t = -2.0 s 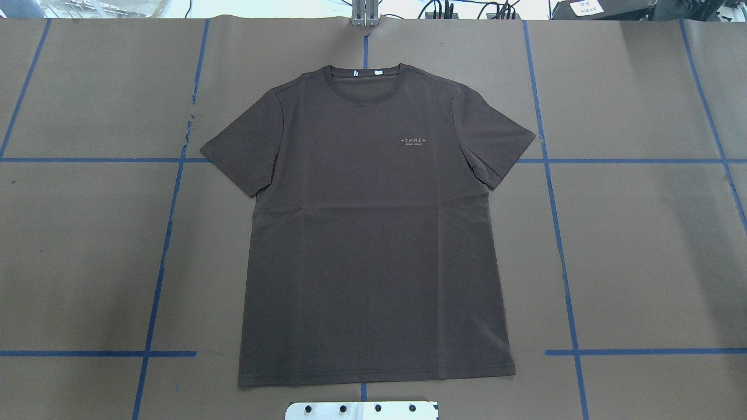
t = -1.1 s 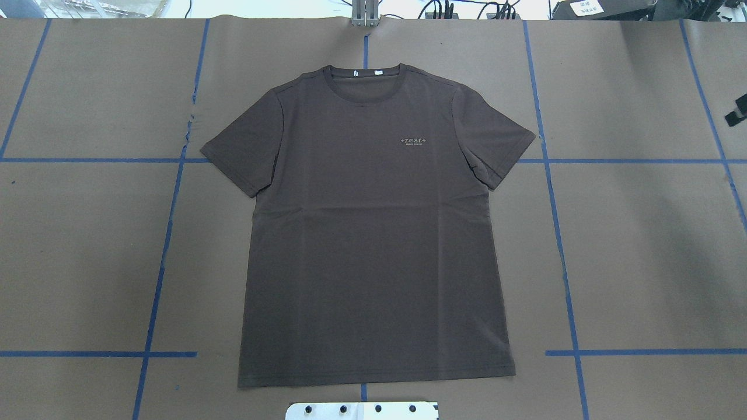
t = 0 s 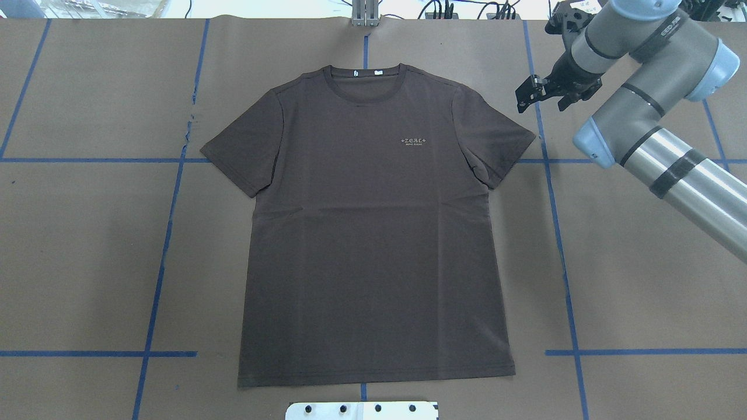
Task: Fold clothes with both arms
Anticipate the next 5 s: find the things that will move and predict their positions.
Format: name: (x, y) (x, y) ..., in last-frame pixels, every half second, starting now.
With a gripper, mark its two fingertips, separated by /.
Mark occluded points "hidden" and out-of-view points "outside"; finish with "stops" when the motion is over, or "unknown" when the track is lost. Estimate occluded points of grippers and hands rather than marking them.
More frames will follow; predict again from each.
robot's left gripper: outside outside outside outside outside outside outside outside outside outside (83, 119)/(126, 116)
robot's right gripper: (520, 111)/(557, 109) (506, 130)/(543, 128) (506, 135)/(542, 133) (511, 137)/(544, 135) (518, 137)/(531, 137) (518, 133)/(519, 132) (483, 114)/(484, 114) (415, 124)/(416, 124) (397, 130)/(413, 129) (405, 122)/(445, 122) (470, 120)/(511, 116)

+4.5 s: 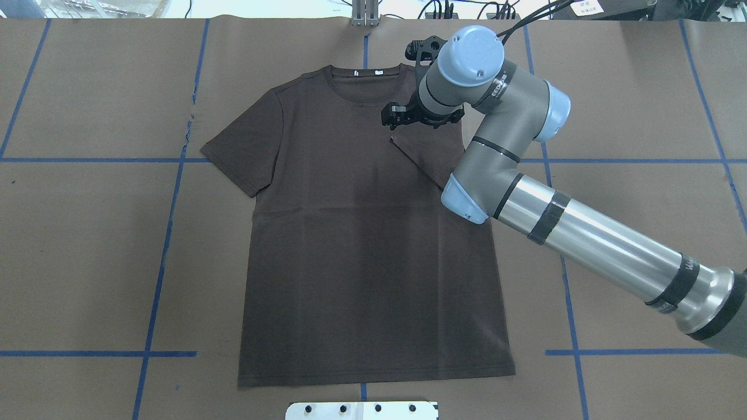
robot's left gripper: outside (84, 120)/(127, 116) (169, 143)/(209, 136) (181, 145)/(220, 138) (186, 145)/(224, 139) (191, 148)/(227, 143) (198, 150)/(227, 146) (207, 149)/(225, 146) (230, 143)/(231, 143) (293, 131)/(294, 130) (333, 134)/(334, 134)
robot's right gripper: (406, 122)/(446, 122) (470, 120)/(512, 116) (494, 132)/(532, 121) (488, 142)/(525, 133) (485, 142)/(523, 134) (482, 137)/(521, 130) stops

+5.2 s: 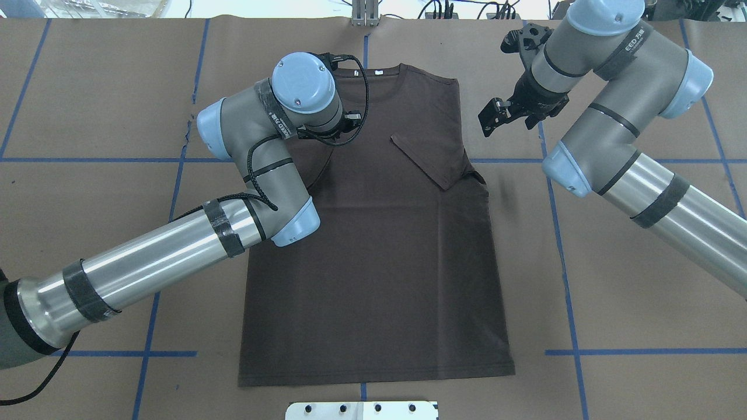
robot's left gripper: (335, 134)/(336, 134) (326, 135)/(351, 130) (280, 156)/(324, 153) (245, 174)/(293, 172) (233, 185)/(282, 184) (234, 185)/(284, 184) (232, 186)/(282, 185) (231, 186)/(281, 185) (228, 190)/(278, 188) (228, 279)/(276, 265) (230, 365)/(276, 346)
robot's right gripper: (486, 133)/(525, 126) (487, 134)/(526, 128) (488, 180)/(530, 180) (482, 275)/(526, 277) (482, 342)/(526, 344) (485, 357)/(528, 359) (494, 359)/(526, 360) (504, 359)/(510, 360) (505, 359)/(506, 359) (502, 356)/(504, 356) (502, 350)/(503, 350)

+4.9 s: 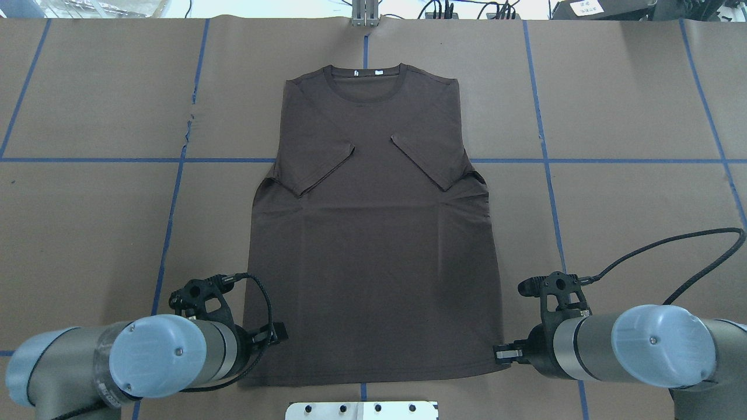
dark brown t-shirt: (373, 232) (373, 232) (373, 232) (373, 232) (373, 232) (373, 232) (373, 232) (373, 240) (372, 257) (371, 270) (371, 247)
robot's left gripper: (230, 355)/(276, 336) (224, 385)/(268, 365) (223, 389)/(265, 371) (228, 390)/(267, 373) (234, 389)/(264, 375) (237, 388)/(261, 377) (244, 385)/(256, 379) (251, 381)/(251, 381) (236, 398)/(237, 397) outside (251, 327)/(253, 327)
robot's right gripper: (502, 351)/(503, 351) (501, 348)/(502, 348) (501, 348)/(502, 347) (502, 346)/(503, 346) (503, 344)/(504, 343) (504, 343)/(505, 342) (505, 342)/(506, 342) (506, 342)/(507, 342) (517, 365)/(518, 365) (530, 385)/(531, 385) (500, 289)/(501, 289)

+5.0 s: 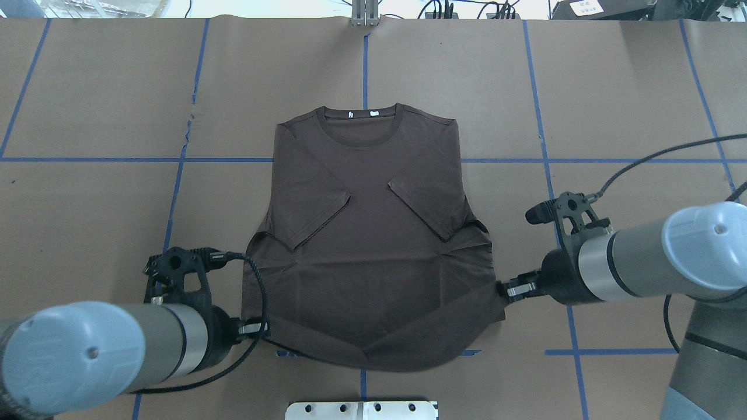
dark brown t-shirt: (371, 244) (371, 213) (370, 201) (368, 192) (367, 186) stops
robot's left gripper: (253, 317)/(254, 317) (245, 248)/(246, 248) (234, 202)/(235, 202) (244, 149)/(245, 149) (250, 128)/(251, 128) (247, 128)/(247, 128) (244, 123)/(245, 123) (247, 120)/(247, 120) (247, 119)/(250, 119) (233, 117)/(268, 111) (231, 112)/(274, 104)
robot's right gripper: (499, 279)/(500, 278) (496, 194)/(497, 194) (496, 146)/(497, 146) (490, 126)/(490, 126) (483, 121)/(484, 121) (476, 111)/(477, 111) (472, 101)/(473, 100) (469, 96)/(470, 96) (468, 97)/(471, 96) (460, 109)/(491, 103) (458, 171)/(497, 170)

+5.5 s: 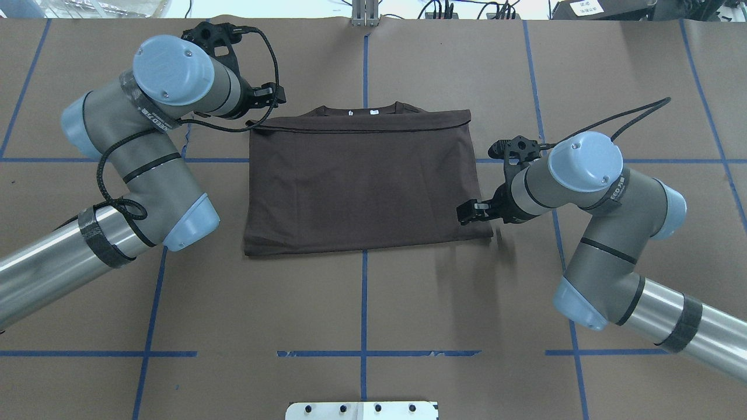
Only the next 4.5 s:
dark brown t-shirt: (365, 181) (365, 181) (367, 184) (388, 213) (409, 242) (424, 266) (428, 277) (431, 284) stops
robot's left gripper: (231, 110)/(274, 103) (230, 111)/(274, 103) (230, 111)/(274, 103) (231, 109)/(275, 101) (224, 112)/(268, 104) (224, 118)/(268, 110) (241, 158)/(284, 148) (268, 235)/(307, 212) (277, 283)/(314, 257) (281, 301)/(316, 277)
robot's right gripper: (463, 220)/(502, 218) (466, 234)/(497, 231) (473, 232)/(487, 231) (486, 235)/(486, 235) (509, 312)/(510, 312) (522, 419)/(528, 416) (460, 382)/(495, 362) (469, 273)/(506, 254) (451, 199)/(491, 183) (450, 193)/(489, 178)

